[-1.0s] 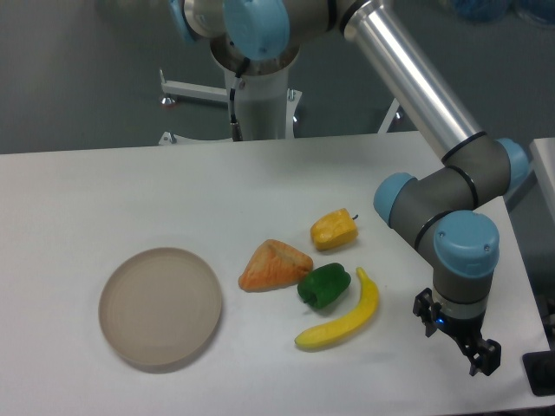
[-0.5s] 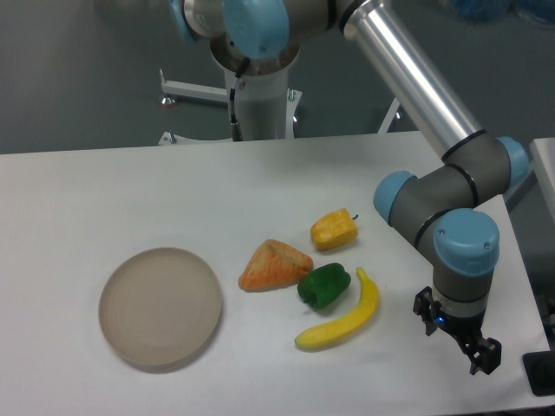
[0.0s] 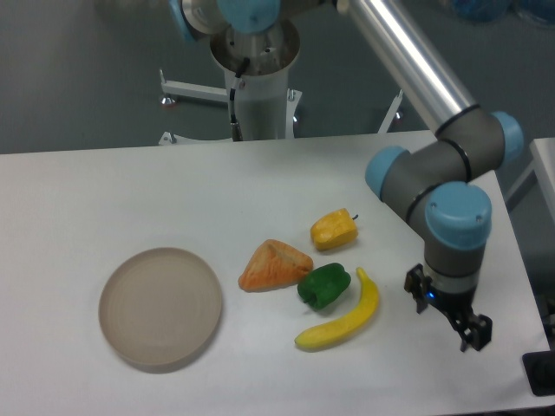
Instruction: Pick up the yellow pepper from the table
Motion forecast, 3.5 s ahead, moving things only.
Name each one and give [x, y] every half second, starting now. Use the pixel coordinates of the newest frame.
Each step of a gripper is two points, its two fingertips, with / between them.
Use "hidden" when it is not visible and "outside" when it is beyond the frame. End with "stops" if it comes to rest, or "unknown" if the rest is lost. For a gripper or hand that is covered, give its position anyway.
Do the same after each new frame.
yellow bell pepper: [334, 230] [334, 230] [334, 230] [334, 230] [334, 230] [334, 230] [341, 231] [349, 232]
black two-finger gripper: [420, 312]/[464, 350] [381, 274]/[423, 309] [343, 235]/[381, 268] [321, 215]/[356, 246] [319, 219]/[351, 247] [317, 222]/[346, 248] [326, 222]/[354, 247] [335, 222]/[362, 246]

